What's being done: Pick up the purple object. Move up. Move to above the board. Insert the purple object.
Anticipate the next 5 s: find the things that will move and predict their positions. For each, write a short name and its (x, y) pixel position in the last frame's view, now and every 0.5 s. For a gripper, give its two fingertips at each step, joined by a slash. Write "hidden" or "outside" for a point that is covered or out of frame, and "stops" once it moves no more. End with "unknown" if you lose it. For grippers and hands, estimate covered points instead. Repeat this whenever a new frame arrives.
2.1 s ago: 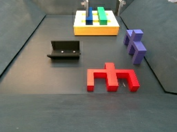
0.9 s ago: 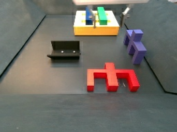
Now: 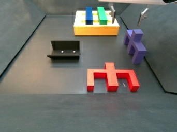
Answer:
gripper: (113, 22)/(137, 25) (118, 20)/(140, 24) (121, 18)/(139, 24) (123, 17)/(136, 25) (130, 21)/(138, 30) (133, 27)/(140, 38) (132, 31)/(139, 41) (132, 31)/(139, 41) (135, 33)/(138, 38) (135, 33)/(138, 38) (133, 33)/(136, 38)

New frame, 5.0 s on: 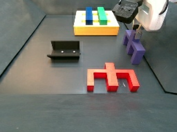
purple three-legged block: (134, 45) (137, 39) (145, 17) (153, 0) hidden hidden hidden hidden hidden hidden (95, 0)
gripper: (133, 33)/(136, 38) (136, 27)/(139, 31) outside/(151, 0) outside outside outside outside outside outside outside outside

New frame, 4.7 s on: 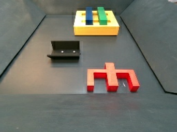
purple three-legged block: hidden (95, 0) (95, 2) (96, 4) (95, 7) stops

